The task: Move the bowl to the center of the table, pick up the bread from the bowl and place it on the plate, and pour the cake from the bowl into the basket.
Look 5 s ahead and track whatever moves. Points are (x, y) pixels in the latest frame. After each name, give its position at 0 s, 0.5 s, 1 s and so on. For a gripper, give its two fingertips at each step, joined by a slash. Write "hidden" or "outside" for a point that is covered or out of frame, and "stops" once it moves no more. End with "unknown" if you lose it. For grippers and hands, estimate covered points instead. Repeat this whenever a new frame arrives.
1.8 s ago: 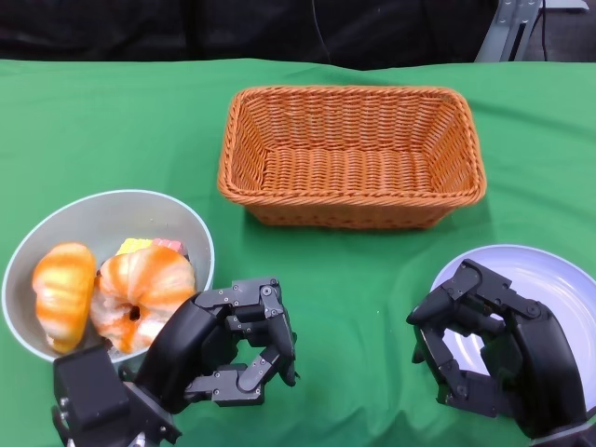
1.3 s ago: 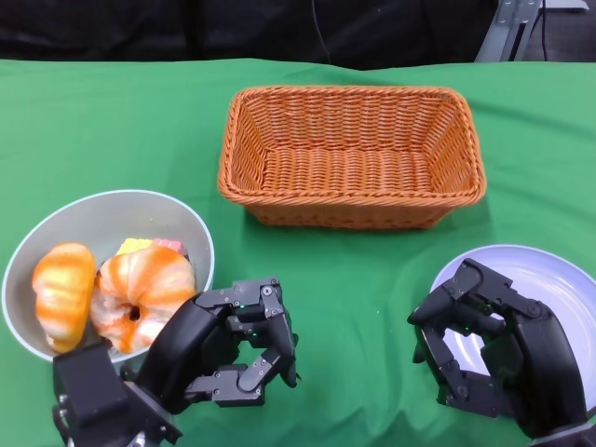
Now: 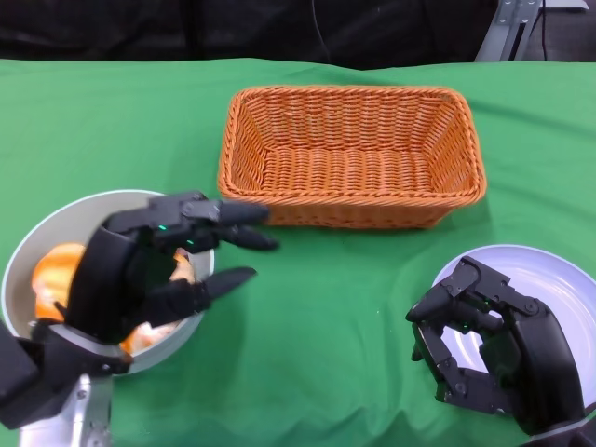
grey bowl: (107, 283) (107, 283) (107, 283) (107, 283) (107, 283) (107, 283) (107, 283) (109, 282) (135, 298) (153, 311) (167, 322)
golden ring-shaped bread: (64, 296) (64, 296) (64, 296) (64, 296) (65, 297) (66, 298) (68, 299) (72, 298) (93, 308) (110, 316) (125, 324)
pale orange-striped ring bread: (143, 300) (143, 300) (143, 300) (143, 300) (143, 300) (143, 300) (145, 300) (147, 300) (169, 319) (185, 335) (198, 349)
yellow and pink cake slice: (151, 256) (151, 256) (151, 256) (151, 256) (151, 256) (151, 256) (151, 256) (152, 255) (179, 270) (197, 283) (212, 296)
left gripper: (254, 272)/(267, 213) (176, 211)/(165, 130) (100, 179)/(71, 95) (50, 186)/(12, 122) (45, 196)/(10, 140) (57, 217)/(35, 173) (67, 232)/(55, 197) (69, 230)/(58, 208) (96, 242)/(91, 219) (118, 250)/(115, 224) (137, 256)/(136, 229)

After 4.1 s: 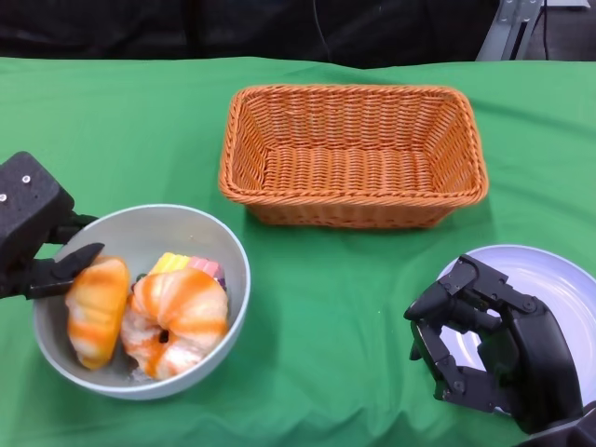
grey bowl: (142, 302) (156, 313) (170, 324) (170, 324) (181, 326) (206, 329) (229, 334) (249, 339) (267, 343) (279, 347) (279, 348)
golden ring-shaped bread: (98, 310) (113, 318) (128, 326) (133, 325) (147, 318) (171, 311) (194, 306) (216, 306) (236, 306) (251, 308) (255, 306)
pale orange-striped ring bread: (174, 324) (187, 338) (200, 352) (202, 353) (211, 355) (230, 363) (247, 369) (263, 375) (275, 381) (283, 387) (283, 386)
yellow and pink cake slice: (185, 274) (200, 286) (215, 298) (216, 298) (230, 301) (254, 310) (278, 320) (298, 330) (315, 339) (327, 348) (327, 349)
left gripper: (102, 245)/(99, 221) (122, 251)/(119, 225) (141, 257)/(140, 230) (147, 252)/(145, 226) (164, 243)/(160, 219) (193, 231)/(191, 208) (219, 221)/(218, 197) (241, 221)/(242, 193) (265, 217)/(265, 187) (283, 218)/(285, 187) (265, 205)/(266, 171)
right gripper: (416, 321)/(405, 316) (414, 322)/(403, 317) (413, 323)/(401, 318) (409, 325)/(398, 319) (405, 326)/(394, 321) (403, 328)/(392, 323) stops

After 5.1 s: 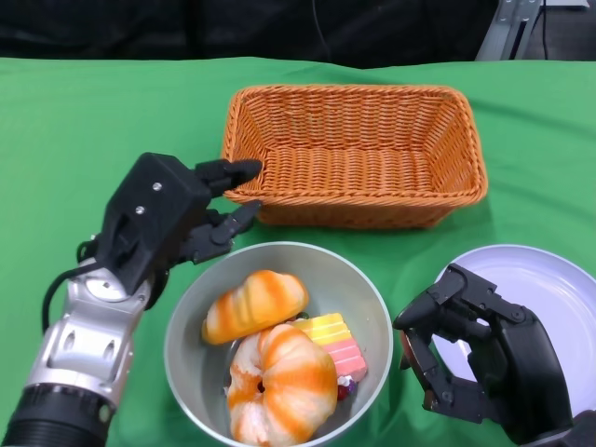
left gripper: (260, 202)/(261, 167) (233, 215)/(232, 177) (205, 228)/(204, 188) (180, 240)/(179, 202) (161, 247)/(171, 228) (150, 252)/(165, 244) (149, 254)/(165, 245) (152, 255)/(168, 246) (159, 252)/(173, 243) (165, 250)/(178, 240) (156, 248)/(171, 242)
right gripper: (404, 332)/(394, 325) (404, 333)/(394, 326) (404, 334)/(395, 328) (407, 334)/(397, 326) (421, 330)/(410, 314) (416, 321)/(400, 283) (373, 313)/(353, 239) (329, 319)/(309, 231) (303, 326)/(279, 243) (277, 333)/(249, 254) (276, 327)/(253, 254)

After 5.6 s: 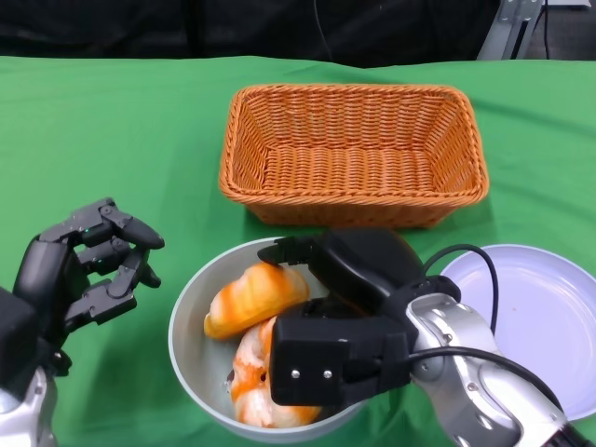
golden ring-shaped bread: (256, 300) (251, 301) (245, 303) (243, 304) (244, 304) (245, 299) (238, 276) (250, 253) (306, 237) (395, 230) (495, 252)
left gripper: (144, 247)/(163, 245) (143, 248)/(159, 246) (141, 250)/(155, 247) (140, 251)/(153, 248) (140, 252)/(152, 248) (141, 253)/(152, 250) (141, 256)/(151, 252) (141, 255)/(151, 250) (138, 252)/(149, 248) (131, 253)/(142, 249) (127, 255)/(138, 250)
right gripper: (275, 319)/(258, 254) (266, 318)/(246, 254) (257, 317)/(235, 254) (252, 316)/(229, 254) (254, 316)/(231, 257) (255, 312)/(233, 255) (250, 289)/(229, 230) (267, 267)/(243, 204) (328, 255)/(305, 187) (417, 255)/(405, 183) (515, 282)/(516, 211)

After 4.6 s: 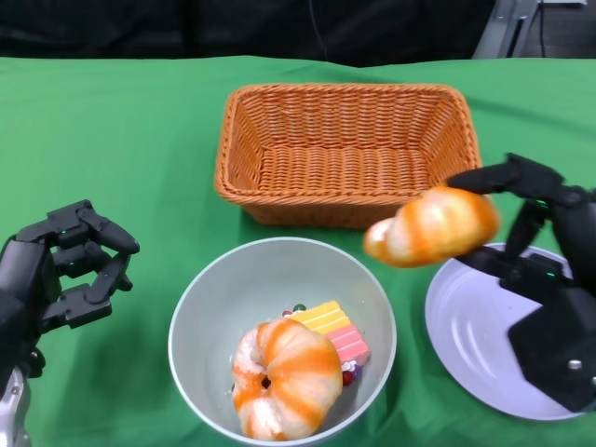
golden ring-shaped bread: (433, 227) (510, 258) (531, 305) (534, 306) (537, 307) (537, 305) (534, 302) (530, 299) (520, 301) (509, 304) (522, 304)
left gripper: (127, 254)/(138, 250) (127, 255)/(138, 250) (124, 257)/(135, 252) (123, 260)/(135, 255) (123, 262)/(135, 259) (124, 264)/(135, 261) (125, 266)/(136, 262) (127, 268)/(136, 264) (130, 270)/(138, 266) (133, 273)/(141, 268) (136, 274)/(143, 270)
right gripper: (453, 254)/(447, 182) (531, 289)/(533, 219) (546, 335)/(555, 272) (548, 328)/(562, 273) (551, 321)/(569, 274) (551, 313)/(570, 272) (548, 304)/(566, 268) (544, 298)/(560, 264) (534, 300)/(545, 261) (524, 303)/(529, 258) (519, 304)/(531, 251)

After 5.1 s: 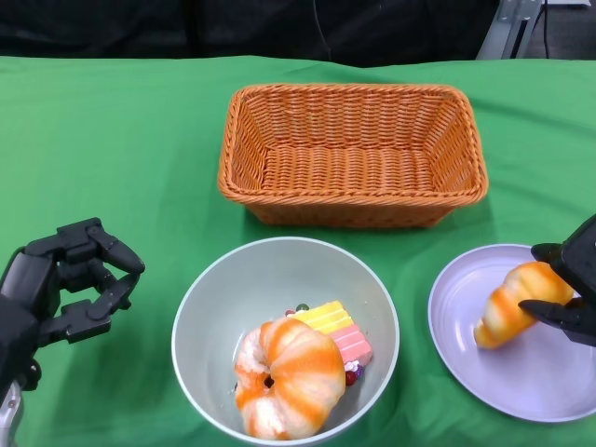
golden ring-shaped bread: (523, 305) (538, 325) (537, 320) (531, 313) stops
left gripper: (136, 274)/(143, 270) (135, 273)/(141, 269) (134, 273)/(141, 268) (134, 272)/(141, 267) (136, 270)/(142, 266) (143, 269)/(149, 265) (161, 260)/(170, 255) (177, 251)/(191, 248) stops
right gripper: (519, 305)/(531, 250) (511, 306)/(530, 242) (507, 305)/(528, 224) (478, 304)/(491, 205) (417, 322)/(403, 220) (367, 339)/(322, 245) (378, 353)/(318, 276) (382, 370)/(313, 306) (344, 381)/(273, 320) (326, 398)/(250, 344) (331, 404)/(252, 361)

